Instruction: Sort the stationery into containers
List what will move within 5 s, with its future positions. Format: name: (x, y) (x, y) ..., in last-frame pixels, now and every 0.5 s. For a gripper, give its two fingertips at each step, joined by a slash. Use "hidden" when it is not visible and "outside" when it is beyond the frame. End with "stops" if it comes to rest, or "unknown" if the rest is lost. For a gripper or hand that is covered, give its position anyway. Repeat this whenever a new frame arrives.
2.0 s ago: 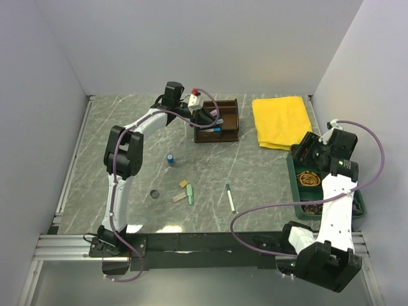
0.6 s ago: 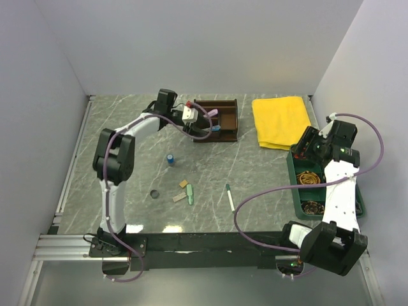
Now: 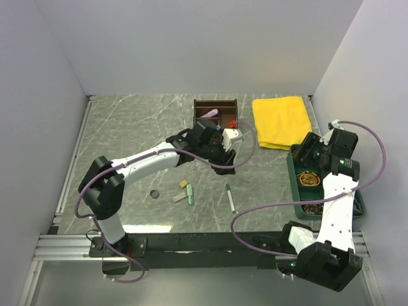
white marker with green cap: (230, 198) (230, 198) (230, 198) (229, 197) (229, 196) (229, 194) (228, 189) (228, 188) hidden hidden hidden
robot's left gripper: (230, 164)/(235, 172) (228, 178)/(234, 179) (225, 184)/(231, 185) (226, 186)/(230, 186) (230, 185)/(235, 186) (235, 186)/(235, 186) (233, 162)/(233, 162) (228, 172)/(228, 180) (231, 184)/(229, 192) (238, 189)/(236, 196) (249, 154)/(247, 165)
robot's right gripper: (293, 154)/(308, 162) (289, 155)/(303, 163) (287, 155)/(300, 164) (285, 156)/(298, 164) (284, 156)/(296, 164) (283, 155)/(296, 164) (289, 149)/(302, 157) (291, 151)/(306, 159) (290, 151)/(305, 159) stops

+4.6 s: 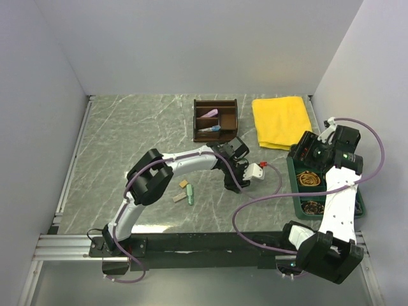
robot's left gripper: (241, 185)/(239, 193) (247, 142)/(245, 154) (243, 142)/(241, 154) (249, 135)/(247, 148) (246, 140)/(245, 149) (244, 145)/(242, 153) (244, 146)/(242, 159) (249, 140)/(248, 153) (249, 135)/(249, 147) (245, 129)/(246, 142) (242, 134)/(242, 146)

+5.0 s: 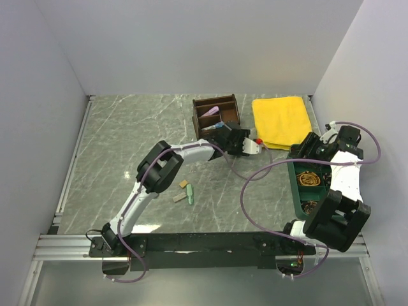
white marker with green cap: hidden hidden (228, 150) hidden hidden hidden hidden hidden (222, 166) (224, 155) (219, 126)
robot's left gripper: (242, 134)/(241, 147) (249, 135)/(246, 149) (237, 143)/(227, 154) (235, 153)/(226, 163) (239, 152)/(230, 162) (238, 151)/(232, 160) (236, 155)/(232, 162) (234, 160)/(231, 164) (232, 168)/(232, 168) (243, 156)/(243, 156) (236, 120)/(236, 120)
robot's right gripper: (290, 155)/(301, 162) (289, 157)/(299, 165) (289, 157)/(299, 164) (288, 159)/(297, 166) (284, 159)/(291, 165) (282, 159)/(289, 165) (282, 158)/(288, 164) (283, 158)/(288, 163) (284, 158)/(290, 162) (286, 157)/(293, 160) (289, 154)/(296, 157)

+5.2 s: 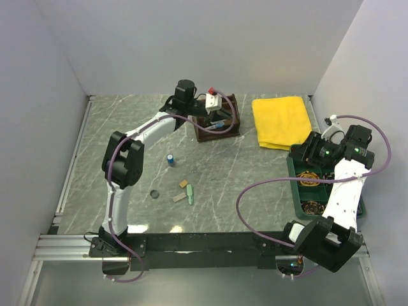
white marker with green cap: (218, 115) (215, 119) (210, 121) (212, 123) stops
small blue glue stick: (170, 160) (170, 160) (170, 160) (170, 160) (170, 160) (170, 160) (170, 160) (170, 160) (170, 160) (167, 160) (161, 170)
robot's left gripper: (231, 118)/(231, 118) (226, 118)/(226, 118) (216, 119)/(216, 119) (215, 119)/(215, 125) (208, 111)/(210, 122) (175, 153)/(184, 158) (166, 150)/(175, 155) (167, 153)/(175, 157) (168, 155)/(174, 158) (170, 155)/(174, 157) (154, 169)/(158, 173)
robot's right gripper: (290, 154)/(297, 157) (292, 158)/(300, 161) (293, 159)/(300, 162) (292, 160)/(300, 163) (289, 157)/(298, 160) (265, 151)/(276, 150) (254, 144)/(264, 142) stops

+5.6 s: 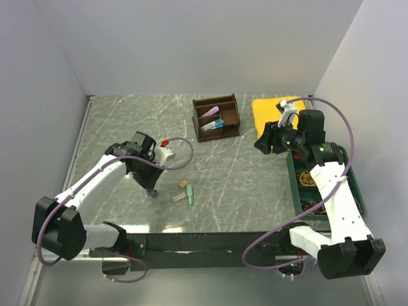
small blue glue stick: (150, 190) (152, 190) (153, 190) (155, 190) (157, 191) hidden hidden (166, 157) hidden hidden (198, 106)
grey round cap: (154, 194) (154, 194) (155, 194) (157, 193) (158, 194) hidden hidden (169, 159) (194, 135) hidden (200, 108)
robot's left gripper: (150, 184)/(153, 188) (151, 184)/(155, 188) (152, 184)/(156, 187) (156, 185)/(159, 188) (158, 188)/(161, 192) (164, 186)/(166, 190) (165, 184)/(167, 189) (161, 176)/(163, 180) (189, 121)/(191, 126) (228, 115)/(229, 120) (215, 109)/(217, 113)
robot's right gripper: (254, 144)/(265, 141) (254, 144)/(264, 141) (254, 144)/(264, 141) (254, 148)/(264, 146) (254, 149)/(264, 147) (255, 150)/(265, 147) (257, 152)/(267, 149) (258, 149)/(268, 146) (256, 142)/(266, 139) (257, 137)/(267, 134) (250, 123)/(258, 121)

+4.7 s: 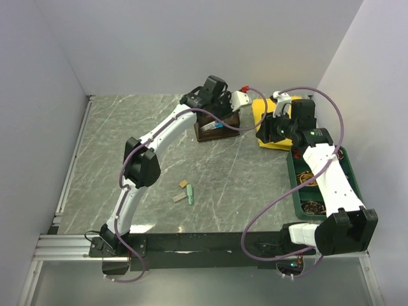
brown wooden organizer: (216, 118) (216, 118) (216, 118) (216, 118) (216, 120) (216, 129) (211, 136) (207, 147) (204, 152) stops
white marker with green cap: (212, 124) (212, 124) (212, 124) (212, 124) (212, 126) (212, 135) (203, 143) (200, 154) (196, 159) stops
small blue glue stick: hidden (198, 106) (174, 105) (169, 105) (168, 105) (167, 108) (164, 115) (163, 121) (165, 126) (178, 135) (212, 147)
grey round cap: hidden (200, 108) (177, 106) (172, 106) (170, 106) (170, 109) (167, 116) (167, 122) (168, 128) (181, 137) (214, 150)
pink highlighter: hidden (210, 112) (210, 112) (210, 112) (210, 113) (209, 122) (203, 130) (200, 140) (196, 146) stops
pen with blue cap: (213, 127) (213, 127) (213, 127) (213, 127) (213, 128) (213, 138) (204, 146) (201, 157) (197, 162) stops
robot's left gripper: (229, 111)/(231, 116) (198, 103)/(201, 108) (173, 101)/(177, 105) (166, 100)/(170, 104) (166, 100)/(171, 104) (165, 104)/(169, 108) (161, 112)/(165, 116) (161, 115)/(165, 119) (161, 121)/(165, 125) (178, 124)/(180, 130) (221, 144)/(220, 149)
robot's right gripper: (256, 135)/(265, 132) (243, 107)/(251, 105) (228, 109)/(236, 107) (230, 109)/(239, 107) (234, 111)/(235, 111) (236, 124)/(237, 124) (228, 134)/(229, 134) (227, 147)/(228, 147) (222, 150)/(226, 150) (219, 152)/(232, 151) (268, 143)/(280, 147)

